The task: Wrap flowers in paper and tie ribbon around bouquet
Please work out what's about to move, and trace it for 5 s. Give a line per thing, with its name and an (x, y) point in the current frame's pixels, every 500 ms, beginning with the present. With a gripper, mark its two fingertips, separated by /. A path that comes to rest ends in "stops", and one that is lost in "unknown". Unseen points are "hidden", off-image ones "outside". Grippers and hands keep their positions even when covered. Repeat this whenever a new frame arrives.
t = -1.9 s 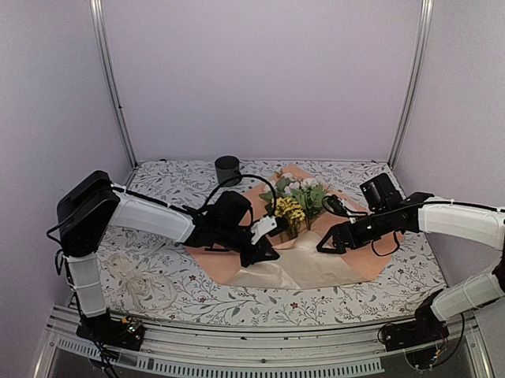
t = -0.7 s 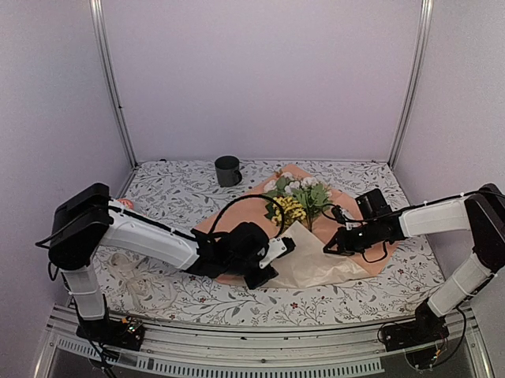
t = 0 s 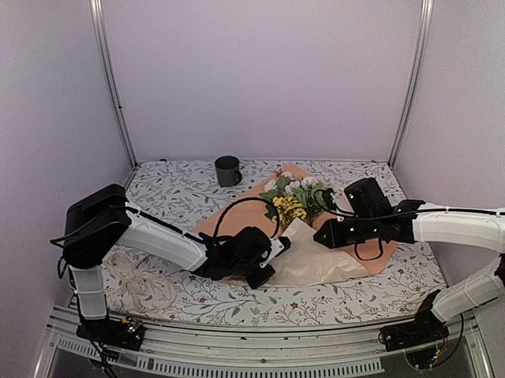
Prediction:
peach wrapping paper: (292, 238) (292, 238) (292, 238) (292, 238) (292, 238) (289, 237) (285, 235) (280, 234) (275, 234) (267, 236) (265, 234)
robot's left gripper: (267, 266)/(273, 275) (244, 275)/(253, 284) (269, 255)/(281, 270) (304, 265)/(312, 278) (303, 267)/(311, 280) (304, 267)/(311, 280) (325, 243)/(334, 255) (315, 244)/(325, 254) (315, 244)/(324, 252) (292, 230)/(304, 238) (267, 262)/(278, 267)
robot's right gripper: (316, 237)/(320, 237) (335, 271)/(335, 271) (340, 273)/(341, 273) (348, 271)/(351, 271) (350, 260)/(372, 275) (353, 273)/(362, 281) (363, 273)/(363, 273) (360, 255)/(361, 255) (327, 249)/(327, 248) (318, 256)/(319, 256) (307, 254)/(307, 254)

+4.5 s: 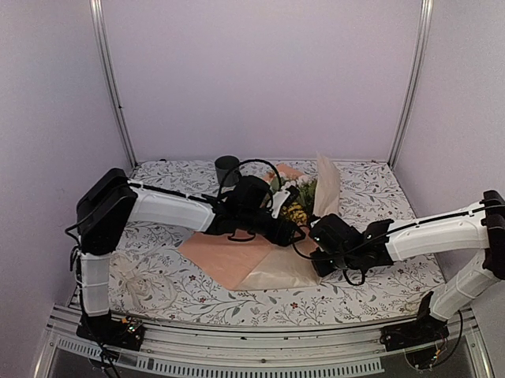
peach wrapping paper: (267, 236) (265, 234) (264, 232) (262, 232) (261, 232) (261, 234) (261, 234) (261, 233) stops
bunch of flowers: (293, 202) (288, 202) hidden hidden hidden (282, 202) (282, 202) (282, 202) hidden hidden hidden
robot's left gripper: (292, 230)/(304, 237) (267, 262)/(278, 267) (269, 259)/(279, 263) (239, 233)/(255, 238) (252, 237)/(265, 237) (254, 239)/(254, 239) (254, 242)/(254, 242) (251, 237)/(251, 237) (232, 194)/(243, 196) (264, 280)/(264, 280) (225, 300)/(225, 300)
robot's right gripper: (318, 256)/(319, 256) (307, 254)/(307, 254) (283, 268)/(284, 268) (278, 271)/(278, 271) (277, 271)/(277, 271) (276, 274)/(289, 257) (282, 257)/(291, 252) (287, 277)/(294, 273) (286, 279)/(293, 276) stops

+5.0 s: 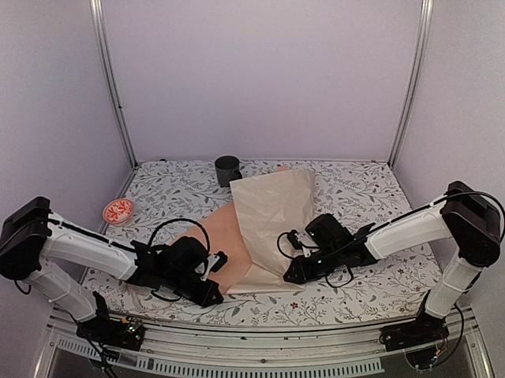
peach wrapping paper: (257, 232) (259, 231) (261, 231) (263, 230) (271, 227) (280, 223) (283, 225) (286, 226) stops
robot's left gripper: (221, 300)/(222, 301) (160, 238)/(181, 229) (194, 242)/(210, 235) (219, 245)/(230, 239) (231, 228)/(231, 228) (282, 196)/(282, 196) (294, 225)/(294, 225) (295, 224)/(295, 224) (316, 216)/(316, 216) (311, 231)/(311, 231) (311, 229)/(311, 229)
robot's right gripper: (285, 279)/(291, 278) (286, 279)/(292, 277) (287, 279)/(293, 277) (287, 279)/(293, 277) (287, 279)/(293, 277) (286, 280)/(292, 278) (294, 273)/(301, 272) (306, 249)/(315, 250) (304, 253)/(308, 254) (311, 231)/(329, 235) (307, 248)/(315, 249)

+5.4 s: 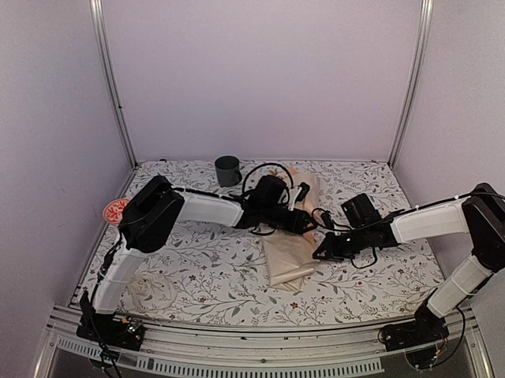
peach wrapping paper: (290, 228) (290, 228) (291, 227) (292, 227) (291, 228) (290, 229) (292, 230) (295, 230) (297, 230) stops
cream ribbon: (137, 280) (137, 280) (137, 280) (137, 280) (137, 280) (137, 280) (137, 280) (138, 281) (144, 277) (176, 262) (220, 276)
robot's left gripper: (307, 223)/(316, 225) (292, 193)/(300, 198) (294, 266)/(300, 276) (294, 268)/(301, 279) (294, 268)/(300, 280) (288, 269)/(297, 284) (248, 236)/(266, 245) (167, 291)/(187, 287) (169, 281)/(181, 277) (238, 173)/(238, 173) (267, 276)/(267, 276)
robot's right gripper: (314, 257)/(314, 257) (316, 260)/(316, 260) (317, 258)/(319, 259) (307, 229)/(324, 235) (296, 227)/(305, 233) (299, 236)/(300, 236) (302, 235)/(302, 236) (305, 233)/(306, 234) (307, 233)/(308, 233) stops

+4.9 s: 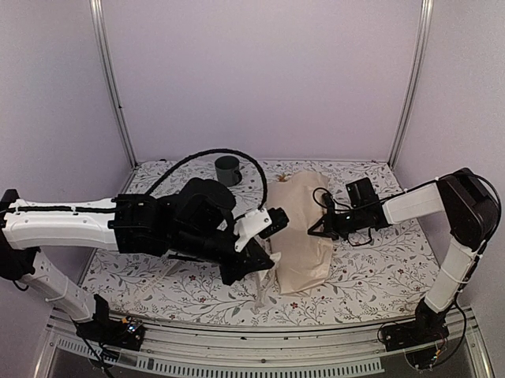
peach wrapping paper: (300, 230) (303, 223) (305, 218) (307, 217) (309, 211) (310, 200) (306, 193) (305, 192) (306, 193) (306, 200) (305, 216)
bunch of flowers: (297, 205) (301, 198) (304, 193) (306, 191) (307, 191) hidden (303, 168) (301, 166) (303, 167) (302, 175) hidden
cream ribbon: (219, 272) (222, 294) (233, 287) (233, 287) (246, 289) (275, 292) (275, 279) (277, 270) stops
robot's left gripper: (273, 265)/(273, 265) (241, 306)/(246, 321) (251, 234)/(264, 244) (265, 252)/(271, 254) (290, 238)/(290, 238) (384, 285)/(384, 285) (372, 229)/(372, 229) (378, 194)/(382, 229) (372, 221)/(373, 259) (199, 213)/(221, 220) (176, 256)/(195, 260)
robot's right gripper: (310, 232)/(310, 233) (312, 219)/(312, 219) (314, 218)/(315, 218) (315, 218)/(316, 218) (315, 208)/(316, 209) (314, 197)/(315, 198) (314, 189)/(315, 189) (314, 190)/(315, 190) (315, 191)/(315, 191) (313, 198)/(314, 198) (312, 211)/(313, 211)

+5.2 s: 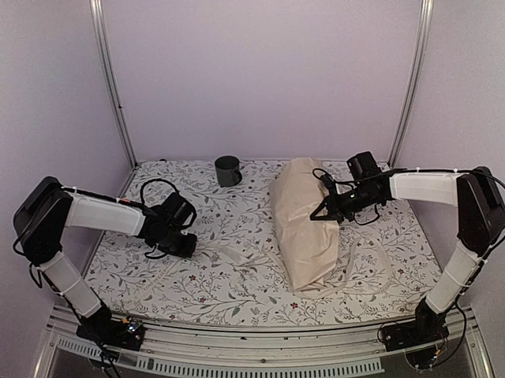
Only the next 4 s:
peach wrapping paper: (305, 222) (300, 234) (296, 246) (298, 250) stops
cream ribbon: (278, 272) (295, 273) (312, 274) (321, 273) (321, 273) (321, 273) (320, 274) (316, 262) (304, 253)
robot's left gripper: (190, 253)/(191, 253) (210, 235)/(210, 235) (301, 236)/(301, 236) (304, 252)/(304, 252) stops
robot's right gripper: (311, 218)/(312, 219) (300, 242)/(301, 243) (296, 247)/(297, 247) (305, 251)/(312, 255) (330, 223)/(355, 236) (373, 255)/(398, 272) (369, 267)/(369, 267) (365, 207)/(366, 208) (301, 185)/(301, 185)

